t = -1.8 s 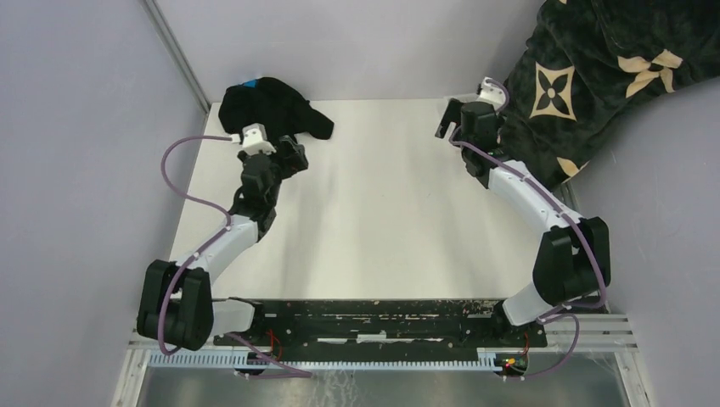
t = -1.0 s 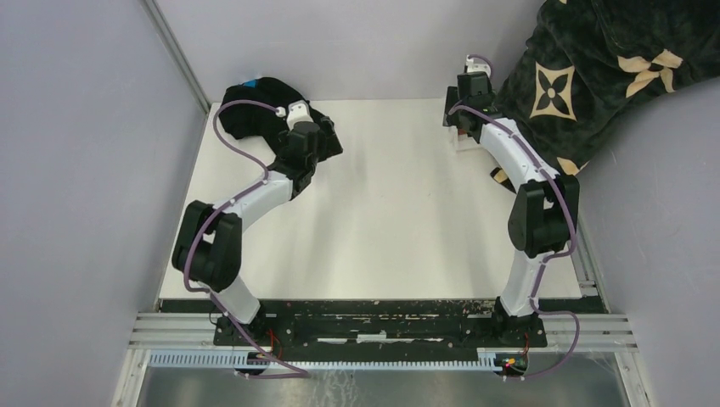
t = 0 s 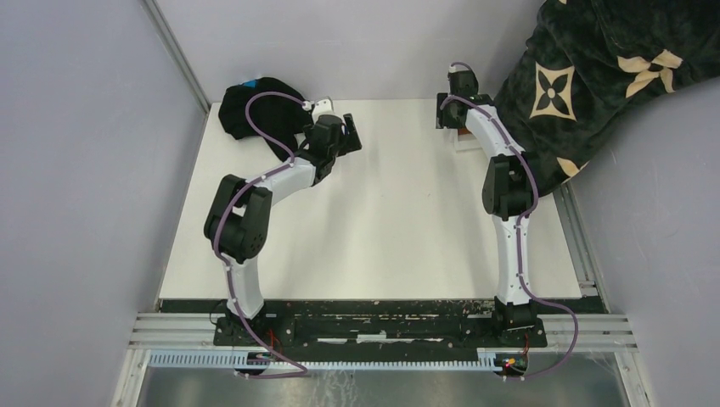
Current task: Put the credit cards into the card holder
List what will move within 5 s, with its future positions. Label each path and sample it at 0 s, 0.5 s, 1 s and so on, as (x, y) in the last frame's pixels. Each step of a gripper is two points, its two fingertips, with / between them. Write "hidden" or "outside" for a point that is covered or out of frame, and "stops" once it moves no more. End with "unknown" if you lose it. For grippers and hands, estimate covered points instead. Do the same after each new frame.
clear plastic tray: (469, 135) (469, 135) (453, 143) (419, 170) (390, 203) stops
brown leather card holder: (466, 132) hidden hidden hidden hidden hidden hidden (382, 199) stops
robot's left gripper: (329, 143)/(355, 136) (329, 143)/(355, 136) (325, 150)/(351, 143) (314, 150)/(341, 141) (309, 162)/(336, 153) (305, 172)/(332, 162) (304, 172)/(331, 162) (308, 178)/(335, 170) (313, 182)/(339, 174) stops
robot's right gripper: (442, 126)/(459, 126) (445, 130)/(451, 130) (435, 148)/(437, 147) (406, 178)/(408, 177) (383, 217)/(385, 216) (378, 224)/(380, 223) (378, 225)/(385, 220) (372, 201)/(382, 198) (366, 180)/(380, 179) (370, 176)/(389, 176) (372, 185)/(391, 186)

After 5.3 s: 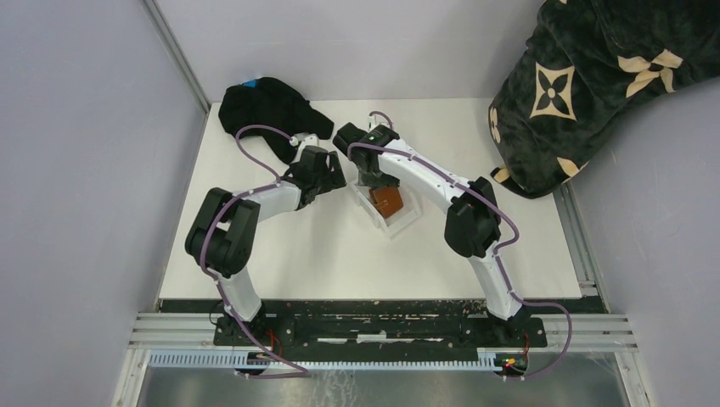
clear plastic tray: (386, 206) (386, 206) (388, 206) (394, 207) (401, 209) stops
brown leather card holder: (387, 201) (389, 204) (392, 206) (399, 207) (407, 208) (406, 203) (395, 206) (369, 226) (356, 249) (352, 257) (351, 259)
robot's left gripper: (315, 185)/(341, 177) (316, 184)/(342, 176) (315, 184)/(341, 177) (316, 183)/(341, 175) (317, 179)/(342, 172) (319, 177)/(344, 169) (320, 177)/(345, 169) (314, 180)/(339, 173) (307, 189)/(331, 181) (305, 195)/(330, 188) (307, 202)/(331, 194)
robot's right gripper: (375, 184)/(394, 185) (376, 185)/(395, 186) (381, 189)/(394, 191) (386, 192)/(396, 193) (397, 196)/(397, 196) (405, 189)/(405, 189) (399, 186)/(399, 186) (374, 213)/(374, 213) (359, 240)/(359, 240) (360, 233)/(368, 233) (372, 222)/(382, 220)

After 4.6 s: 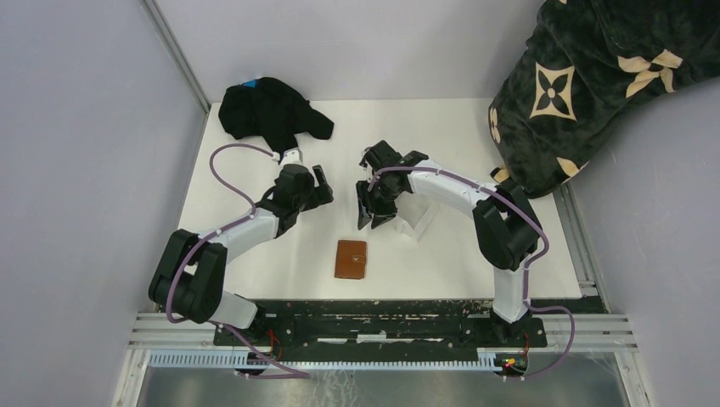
clear plastic tray: (402, 209) (402, 209) (402, 209) (402, 208) (402, 199) (393, 181) (385, 175) stops
robot's left gripper: (305, 197)/(330, 190) (308, 205)/(331, 199) (311, 227)/(334, 221) (316, 239)/(336, 234) (321, 245)/(338, 240) (328, 246)/(344, 242) (332, 245)/(346, 240) (331, 246)/(345, 241) (327, 241)/(343, 237) (328, 252)/(341, 249) (329, 259)/(340, 257)
robot's right gripper: (359, 227)/(371, 227) (380, 225)/(389, 222) (396, 223)/(410, 216) (396, 220)/(407, 213) (392, 209)/(395, 208) (374, 188)/(376, 187) (362, 185)/(373, 178) (368, 160)/(385, 150) (369, 163)/(398, 152) (357, 220)/(380, 211) (353, 245)/(373, 238)

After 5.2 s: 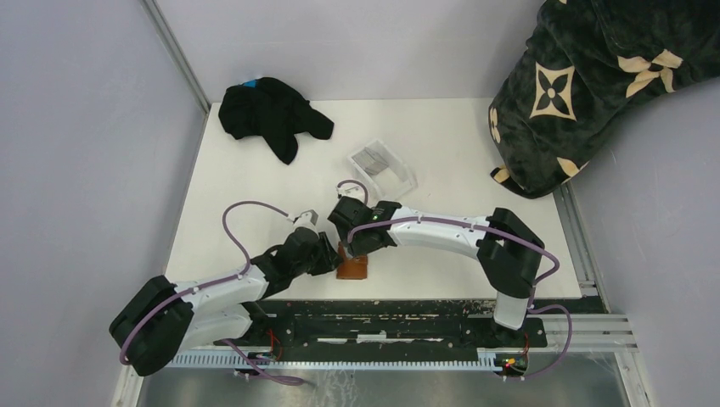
brown leather card holder: (352, 260) (363, 263) (367, 262) (368, 258) (369, 252) (369, 243) (369, 226) stops
robot's left gripper: (334, 260)/(342, 259) (348, 263)/(351, 262) (351, 261)/(354, 260) (351, 261)/(353, 260) (352, 258)/(353, 257) (352, 243)/(353, 242) (343, 227)/(350, 223) (343, 215)/(354, 212) (342, 195)/(353, 191) (339, 186)/(350, 181) (347, 181)/(357, 177)
robot's right gripper: (352, 252)/(372, 245) (357, 253)/(376, 247) (366, 261)/(384, 254) (370, 257)/(375, 255) (384, 251)/(384, 251) (392, 234)/(392, 234) (392, 219)/(392, 219) (385, 209)/(394, 207) (373, 168)/(392, 163) (368, 143)/(384, 140) (363, 153)/(376, 152)

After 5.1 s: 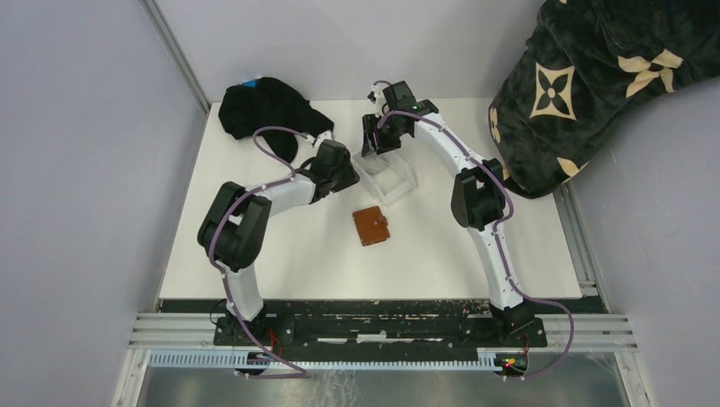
pale credit card with black stripe: (375, 163) (375, 163) (374, 160) (374, 154) (382, 148) (390, 147) (385, 190) (379, 219) (372, 221) (371, 219) (364, 200)
robot's left gripper: (347, 181)/(358, 176) (348, 179)/(358, 175) (349, 177)/(358, 173) (348, 176)/(358, 171) (345, 170)/(355, 166) (340, 161)/(353, 156) (363, 179)/(372, 181) (365, 208)/(369, 212) (369, 217)/(371, 219) (371, 216)/(371, 216) (366, 196)/(366, 196)
robot's right gripper: (363, 154)/(376, 153) (365, 155)/(374, 154) (361, 149)/(368, 149) (367, 147)/(368, 146) (384, 137)/(384, 137) (392, 139)/(392, 139) (391, 194)/(391, 194) (387, 206)/(387, 206) (379, 206)/(379, 206) (376, 203)/(384, 205) (394, 183)/(420, 177)

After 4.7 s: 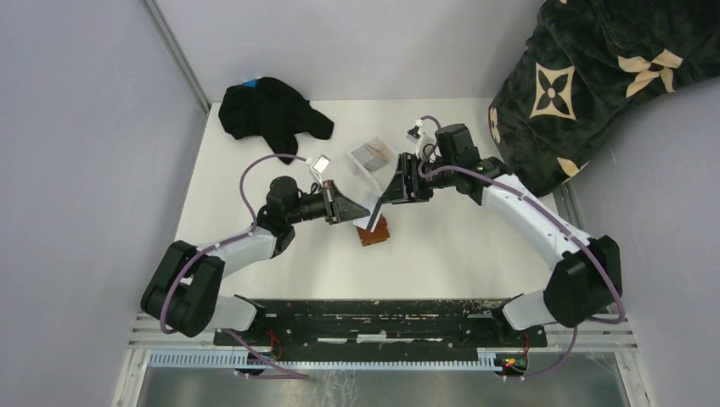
pale credit card with black stripe: (368, 212) (362, 191) (361, 187) (369, 185) (375, 184) (379, 187) (377, 194) (374, 211) (377, 220) (381, 221) (386, 222)
robot's left gripper: (369, 212)/(369, 212) (363, 191)/(363, 191) (363, 187)/(363, 187) (372, 186)/(372, 186) (377, 183)/(377, 183) (375, 188)/(375, 185) (354, 210)/(358, 204) (355, 225)/(356, 224) (356, 229)/(356, 229) stops
robot's right gripper: (381, 200)/(392, 201) (408, 161)/(440, 158) (388, 180)/(411, 177) (375, 183)/(392, 183) (373, 181)/(381, 183) (378, 181)/(378, 181) (384, 186)/(384, 186) (371, 209)/(371, 209) (373, 213)/(373, 213) (376, 213)/(376, 213) (383, 210)/(383, 210)

